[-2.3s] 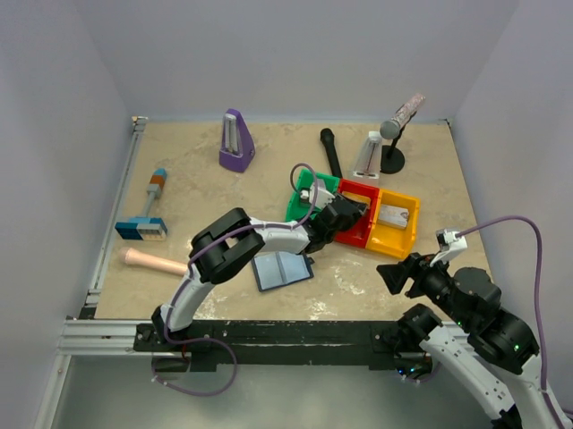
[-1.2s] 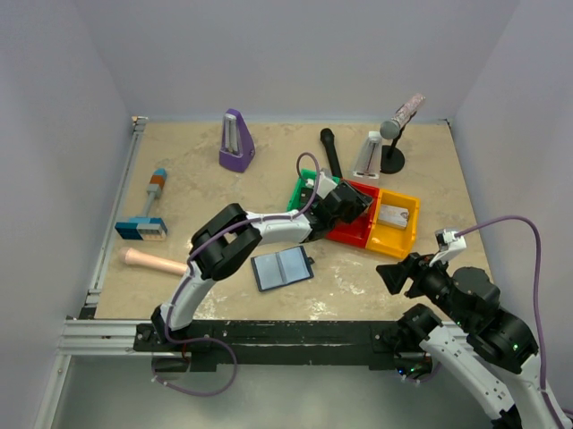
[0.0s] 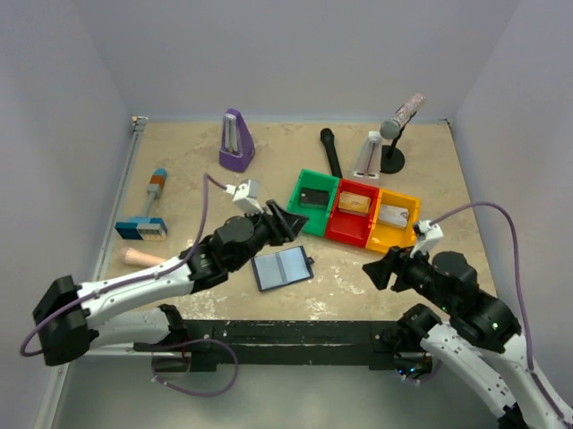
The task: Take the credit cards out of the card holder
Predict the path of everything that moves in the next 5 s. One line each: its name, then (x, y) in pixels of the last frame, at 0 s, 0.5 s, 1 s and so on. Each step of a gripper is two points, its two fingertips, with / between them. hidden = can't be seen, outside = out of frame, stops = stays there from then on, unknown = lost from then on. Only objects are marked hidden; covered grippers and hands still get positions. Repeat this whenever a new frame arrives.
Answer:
robot's left gripper: (294, 220)/(307, 217) (241, 263)/(256, 260) (234, 269)/(248, 266) (238, 270)/(251, 268) (244, 271)/(257, 270) (269, 266)/(286, 269) (280, 270)/(294, 274) (279, 268)/(293, 271) (278, 268)/(291, 271) (272, 267)/(285, 268) (260, 262)/(274, 263)
robot's right gripper: (363, 265)/(381, 261) (312, 262)/(331, 254) (300, 261)/(318, 252) (307, 260)/(317, 255) (316, 261)/(316, 261) (309, 269)/(309, 269) stops

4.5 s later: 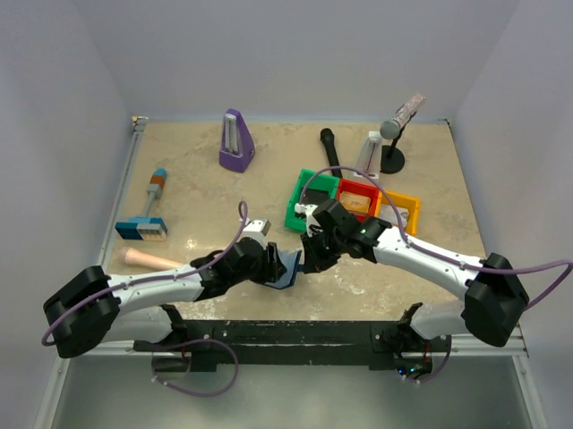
blue card holder: (278, 270) (278, 270) (279, 270) (282, 271) (285, 272) (287, 273) stops
robot's left gripper: (273, 268)/(286, 269) (260, 262)/(275, 262) (263, 269)/(277, 270) (273, 269)/(287, 270) (283, 272)/(295, 274) (293, 271)/(305, 273) (291, 272)/(301, 275) (276, 265)/(285, 266) (268, 273)/(277, 273) (270, 273)/(279, 273) (273, 273)/(283, 273)
robot's right gripper: (306, 270)/(306, 270) (308, 270)/(308, 270) (308, 271)/(308, 271) (309, 271)/(309, 271) (308, 270)/(319, 265) (308, 265)/(321, 260) (308, 266)/(319, 263) (307, 265)/(308, 265) (308, 277)/(308, 277) stops

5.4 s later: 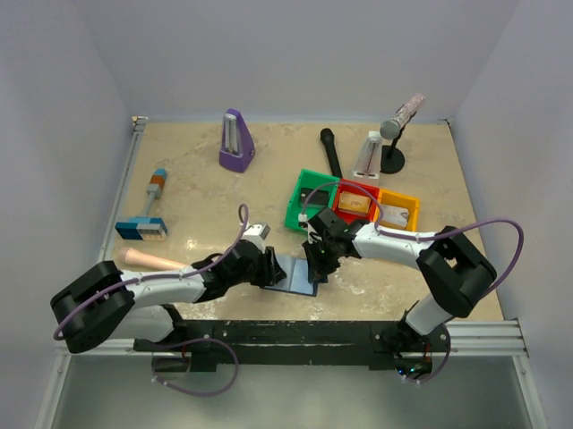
blue card holder: (291, 274) (290, 275) (292, 276) (297, 275) (297, 275) (297, 275) (298, 275) stops
robot's left gripper: (276, 274)/(286, 275) (289, 279)/(298, 280) (300, 280)/(308, 282) (306, 277)/(314, 280) (310, 274)/(319, 277) (301, 257)/(309, 261) (276, 274)/(287, 277) (276, 276)/(287, 279) (277, 274)/(289, 276) (281, 276)/(292, 279) (287, 275)/(298, 277)
robot's right gripper: (310, 280)/(311, 280) (310, 280)/(311, 280) (307, 280)/(313, 279) (312, 275)/(323, 272) (314, 270)/(328, 266) (318, 271)/(330, 268) (317, 275)/(331, 271) (316, 275)/(330, 272) stops

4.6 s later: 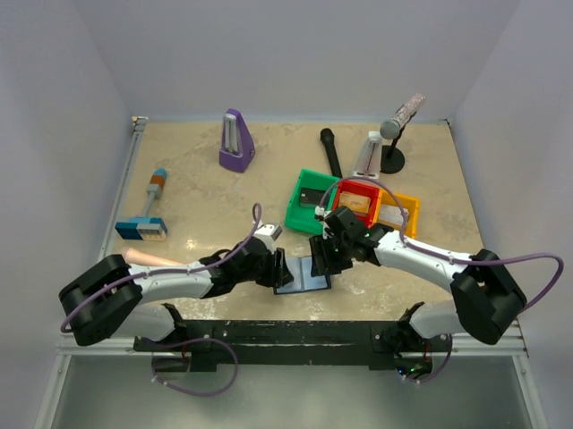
robot's left gripper: (282, 276)/(293, 278) (288, 275)/(299, 277) (298, 274)/(308, 276) (304, 274)/(314, 276) (307, 275)/(317, 278) (309, 275)/(318, 277) (315, 271)/(325, 274) (310, 261)/(320, 266) (287, 262)/(298, 266) (282, 266)/(292, 268) (280, 270)/(286, 271)
robot's right gripper: (312, 274)/(327, 270) (312, 276)/(326, 272) (311, 276)/(326, 272) (313, 277)/(328, 273) (313, 279)/(330, 276) (315, 279)/(331, 276) (319, 279)/(334, 276) (316, 277)/(330, 276) (322, 272)/(337, 269) (311, 265)/(318, 263) (297, 268)/(303, 267)

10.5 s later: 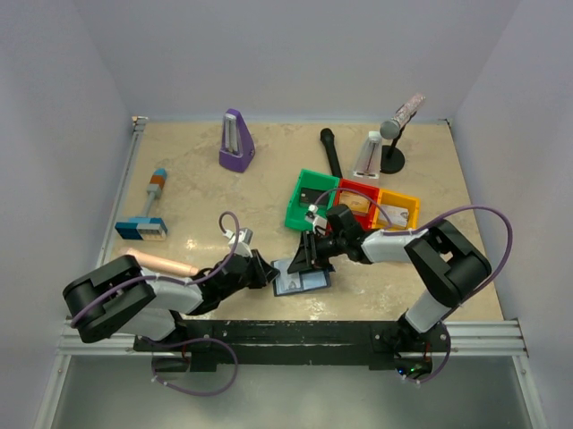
silver credit card: (290, 275) (291, 274) (295, 274) (298, 272) (300, 271) (302, 271) (309, 270) (318, 269) (320, 265) (314, 267) (312, 274)
robot's left gripper: (277, 272)/(279, 271) (276, 273)/(277, 273) (277, 272)/(277, 272) (277, 272)/(277, 272) (278, 272)/(278, 272) (278, 272)/(278, 272) (277, 272)/(277, 272) (275, 270)/(276, 270) (279, 248)/(289, 250) (290, 260)/(294, 269) (287, 247)/(291, 259)
robot's right gripper: (288, 272)/(293, 273) (288, 270)/(294, 271) (292, 268)/(297, 270) (297, 269)/(302, 270) (299, 267)/(302, 268) (302, 267)/(303, 268) (311, 269)/(311, 269) (322, 266)/(322, 266) (322, 260)/(322, 260) (319, 265)/(319, 265) (318, 277)/(318, 277)

